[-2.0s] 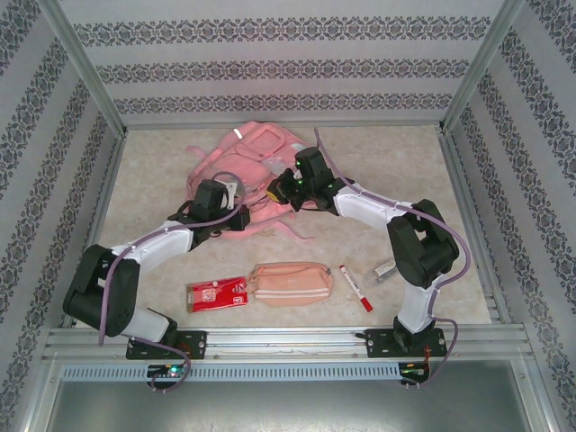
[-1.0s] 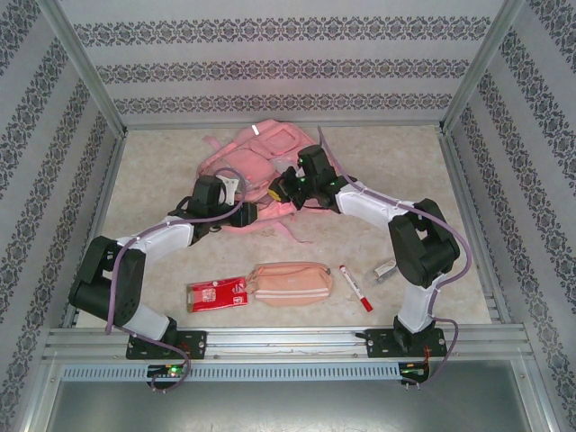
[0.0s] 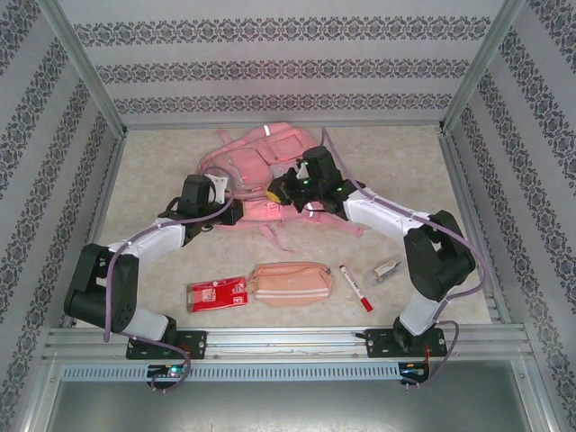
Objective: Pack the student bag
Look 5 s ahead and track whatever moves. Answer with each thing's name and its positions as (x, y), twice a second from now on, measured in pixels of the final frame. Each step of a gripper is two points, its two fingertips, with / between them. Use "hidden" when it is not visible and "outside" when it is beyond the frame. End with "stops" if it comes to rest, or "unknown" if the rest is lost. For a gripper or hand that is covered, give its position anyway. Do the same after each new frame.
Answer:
pink backpack: (265, 175) (267, 182) (269, 185) (269, 185) (273, 185) (281, 188) (289, 191) (296, 193) (296, 193) (295, 191) (293, 184)
robot's left gripper: (243, 208)/(243, 208) (258, 221)/(258, 221) (266, 222)/(266, 222) (266, 222)/(266, 222) (247, 220)/(247, 220) (238, 221)/(238, 221) (268, 227)/(268, 227) (268, 231)/(269, 231) (263, 233)/(273, 237) (261, 235)/(271, 240) (259, 229)/(270, 234)
robot's right gripper: (267, 192)/(267, 192) (275, 190)/(282, 198) (290, 199)/(294, 185) (276, 208)/(275, 199) (285, 206)/(285, 206) (301, 204)/(300, 200) (282, 223)/(280, 203) (287, 226)/(286, 212) (294, 241)/(290, 221) (292, 234)/(290, 221) (294, 220)/(294, 220)

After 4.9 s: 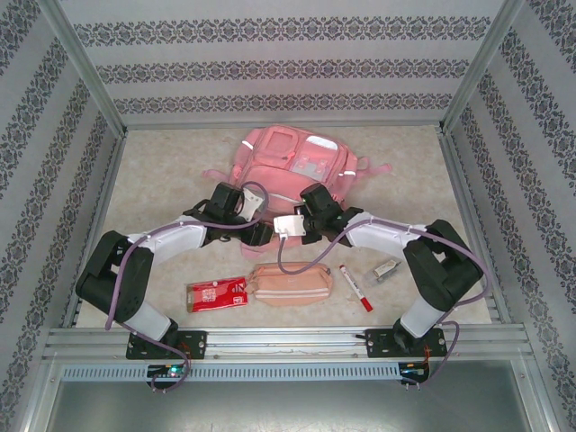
robot's left gripper: (261, 230)/(271, 235) (262, 224)/(272, 230) (255, 215)/(266, 219) (252, 218)/(262, 222) (256, 210)/(266, 215) (266, 217)/(273, 222) (268, 218)/(276, 225) (271, 222)/(273, 224) (272, 224)/(272, 224) (243, 219)/(243, 219) (255, 223)/(255, 223)
robot's right gripper: (294, 223)/(294, 223) (293, 211)/(293, 211) (289, 213)/(291, 196) (288, 208)/(288, 208) (290, 195)/(290, 195) (288, 198)/(288, 198) (288, 199)/(288, 199) (288, 199)/(288, 199) (290, 199)/(290, 199) (294, 198)/(294, 198) (295, 207)/(296, 192)

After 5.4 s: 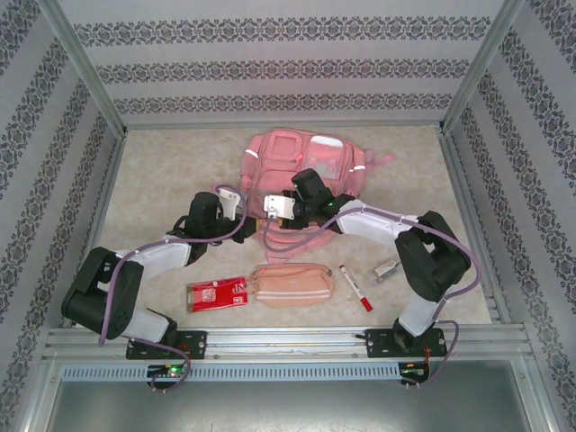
peach pencil case: (292, 285) (292, 285) (292, 285) (292, 285) (292, 285) (292, 285) (294, 288) (296, 290) (296, 292) stops
robot's left gripper: (259, 222)/(259, 222) (251, 222)/(251, 222) (250, 222)/(250, 222) (248, 217)/(253, 220) (248, 209)/(257, 214) (252, 211)/(263, 221) (257, 221)/(266, 229) (265, 223)/(266, 223) (267, 228)/(270, 236) (270, 229)/(274, 237) (272, 228)/(279, 239)
robot's right gripper: (281, 219)/(283, 201) (281, 220)/(283, 202) (282, 227)/(281, 214) (284, 226)/(282, 212) (291, 216)/(291, 209) (293, 196)/(293, 196) (293, 198)/(293, 197) (294, 199)/(294, 199) (296, 204)/(296, 204) stops

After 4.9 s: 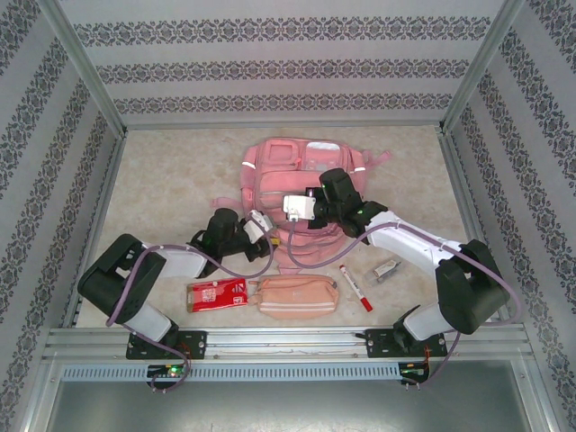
pink backpack: (301, 201) (301, 201) (301, 203) (300, 204) (299, 204) (297, 204) (296, 211) stops
peach pencil case: (297, 296) (297, 296) (298, 300) (299, 301) (299, 301) (299, 301) (300, 309) stops
robot's left gripper: (272, 228)/(279, 240) (276, 231)/(276, 231) (277, 238)/(281, 245) (280, 239)/(280, 239) (270, 232)/(270, 232) (237, 215)/(237, 215) (230, 204)/(233, 207) (241, 212)/(247, 229) (243, 221)/(247, 237) (249, 229)/(251, 238) (248, 232)/(248, 232)
robot's right gripper: (295, 205)/(295, 205) (294, 207)/(294, 207) (293, 210)/(293, 210) (292, 211)/(292, 211) (293, 213)/(293, 212) (294, 212)/(294, 212) (297, 218)/(297, 217) (297, 219)/(297, 218) (297, 221)/(297, 221) stops

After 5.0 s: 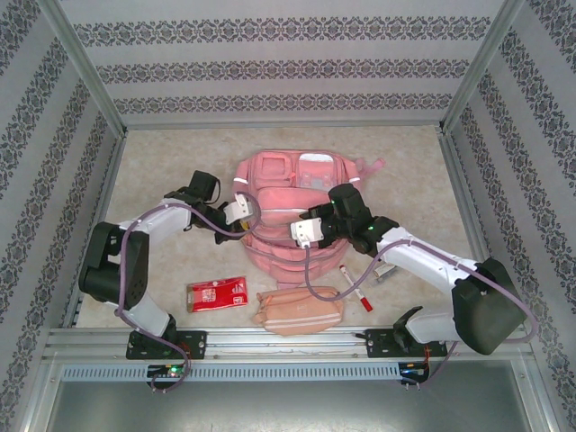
pink backpack: (295, 214) (291, 216) (287, 219) (283, 218) (282, 216) (285, 211) (292, 194) (292, 194) (292, 193) (292, 196) (293, 199)
peach pencil case: (300, 311) (299, 314) (297, 318) (297, 320) (297, 320) (297, 320) (297, 320) (292, 320) (292, 304) (292, 241) (291, 203)
robot's left gripper: (248, 232)/(248, 232) (232, 214)/(232, 214) (229, 198)/(237, 209) (255, 210)/(260, 243) (259, 212)/(261, 224) (265, 205)/(266, 208) (274, 190)/(276, 192) (275, 187)/(276, 190) (274, 180)/(276, 182) (271, 173)/(273, 175) (272, 170)/(274, 173)
robot's right gripper: (298, 225)/(298, 224) (287, 240)/(287, 240) (287, 237)/(287, 237) (281, 217)/(281, 217) (279, 220)/(279, 212) (309, 198)/(340, 185) (330, 274)/(346, 289) (309, 287)/(323, 307) (310, 285)/(310, 285) (312, 215)/(312, 215) (314, 184)/(314, 184)

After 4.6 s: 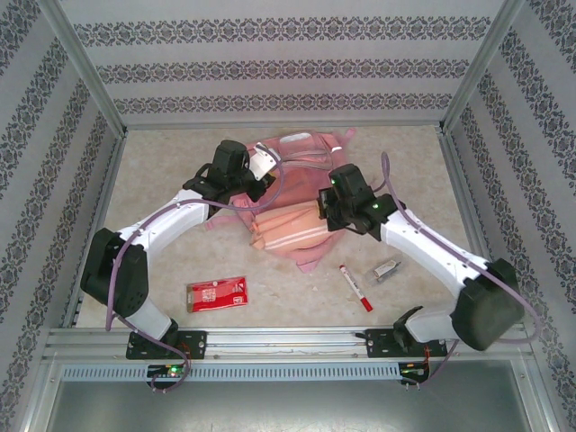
peach pencil case: (292, 226) (291, 197) (293, 199) (294, 194) (295, 183) (295, 177) (295, 172) (294, 169) hidden hidden hidden
robot's left gripper: (271, 172)/(273, 175) (272, 170)/(274, 173) (273, 170)/(275, 173) (273, 171)/(275, 173) (273, 171)/(275, 174) (271, 169)/(273, 171) (268, 165)/(269, 167) (266, 168)/(268, 170) (268, 173)/(270, 176) (261, 184)/(273, 196) (200, 247)/(223, 237)
robot's right gripper: (319, 206)/(319, 206) (312, 175)/(312, 182) (311, 185)/(315, 207) (293, 209)/(296, 222) (282, 194)/(282, 194) (274, 170)/(274, 180) (262, 204)/(266, 215) (250, 267)/(261, 257) (222, 309)/(214, 276) (229, 303)/(223, 273) (242, 304)/(234, 278)

